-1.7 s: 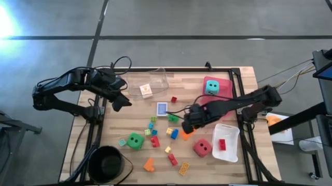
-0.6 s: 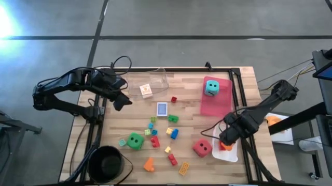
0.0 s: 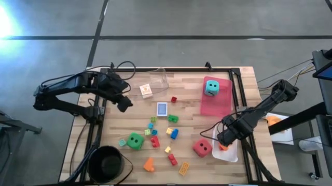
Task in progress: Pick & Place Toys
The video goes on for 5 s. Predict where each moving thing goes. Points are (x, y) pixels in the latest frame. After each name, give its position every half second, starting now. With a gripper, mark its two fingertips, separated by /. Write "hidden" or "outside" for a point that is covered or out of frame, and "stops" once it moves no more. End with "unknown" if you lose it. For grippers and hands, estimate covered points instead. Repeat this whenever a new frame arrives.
red block: (222, 145) (221, 149) (221, 152) stops
robot's left gripper: (129, 102)/(133, 105) (130, 103)/(134, 106) (130, 103)/(134, 106) (130, 103)/(134, 106) (131, 107)/(134, 111) (132, 110)/(135, 114) (132, 109)/(136, 113) (132, 109)/(135, 113) (129, 108)/(130, 114) (124, 112)/(123, 118) (123, 112)/(122, 119)
robot's right gripper: (233, 134)/(233, 134) (228, 137)/(228, 137) (227, 138)/(227, 138) (227, 138)/(227, 138) (223, 139)/(223, 139) (213, 141)/(219, 137) (199, 139)/(207, 134) (182, 143)/(191, 141) (168, 134)/(178, 136) (161, 132)/(170, 134) (166, 132)/(176, 133)

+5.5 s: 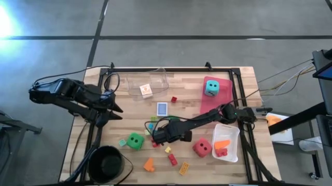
robot's left gripper: (123, 112)/(122, 119) (123, 112)/(122, 119) (123, 112)/(122, 119) (123, 112)/(122, 119) (123, 112)/(122, 119) (123, 113)/(122, 119) (123, 113)/(122, 119) (131, 109)/(132, 114) (133, 102)/(136, 105) (134, 101)/(137, 103) (135, 101)/(138, 103)
robot's right gripper: (169, 135)/(179, 136) (172, 135)/(181, 135) (174, 136)/(179, 136) (174, 137)/(178, 137) (179, 141)/(183, 141) (185, 147)/(190, 147) (203, 137)/(207, 137) (222, 141)/(226, 139) (219, 144)/(223, 142) (221, 139)/(225, 138) (217, 136)/(221, 135)

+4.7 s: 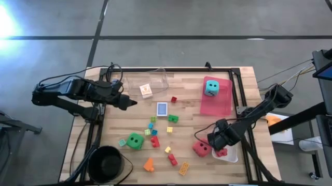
robot's left gripper: (134, 101)/(137, 103) (136, 101)/(139, 103) (136, 101)/(139, 103) (142, 100)/(144, 103) (144, 107)/(147, 108) (140, 111)/(143, 113) (135, 116)/(137, 120) (130, 121)/(131, 125) stops
robot's right gripper: (220, 137)/(224, 136) (218, 136)/(222, 135) (215, 137)/(223, 135) (213, 137)/(225, 135) (207, 134)/(219, 130) (192, 123)/(202, 116) (180, 118)/(189, 110) (172, 122)/(178, 112) (172, 123)/(177, 113) (176, 122)/(179, 115) (177, 121)/(178, 114)

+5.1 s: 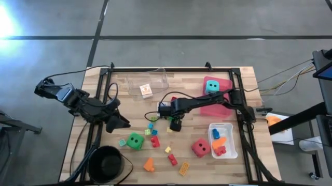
green block: (172, 118) (172, 119) hidden hidden hidden (175, 118) (183, 113) hidden hidden hidden hidden
robot's left gripper: (130, 123)/(130, 127) (130, 122)/(131, 126) (130, 122)/(131, 126) (130, 122)/(131, 126) (130, 122)/(131, 126) (130, 122)/(131, 126) (130, 122)/(131, 126) (130, 122)/(131, 126) (131, 116)/(133, 120) (134, 111)/(137, 114) (134, 111)/(137, 114)
robot's right gripper: (177, 120)/(178, 114) (174, 121)/(174, 114) (174, 123)/(173, 116) (174, 125)/(172, 119) (174, 125)/(174, 120) (174, 125)/(174, 120) (180, 118)/(183, 114) (201, 120)/(204, 116) (216, 135)/(220, 131) (218, 144)/(222, 141) (217, 145)/(221, 142)

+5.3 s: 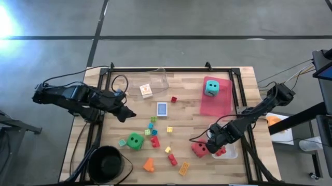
robot's left gripper: (133, 113)/(136, 115) (133, 115)/(135, 118) (131, 119)/(133, 122) stops
robot's right gripper: (216, 145)/(220, 143) (215, 148)/(223, 143) (215, 148)/(225, 143) (209, 148)/(220, 143) (196, 151)/(205, 143) (192, 148)/(200, 139) (194, 147)/(203, 139) (197, 148)/(206, 140) (196, 150)/(205, 143) (196, 151)/(204, 143) (191, 154)/(200, 147)

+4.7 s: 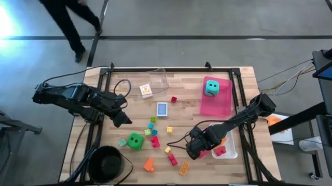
large red die: (200, 149) (198, 151) (195, 153) (193, 155) (193, 155) (192, 156) (192, 156) (190, 156) (184, 150) (188, 134) (192, 123)
robot's right gripper: (196, 151)/(204, 143) (185, 151)/(194, 145) (185, 150)/(194, 143) (192, 149)/(200, 142) (196, 155)/(202, 146) (192, 158)/(196, 150) (193, 156)/(196, 152) (190, 156)/(193, 152) (186, 150)/(188, 146) (188, 136)/(191, 133) (198, 119)/(202, 117)

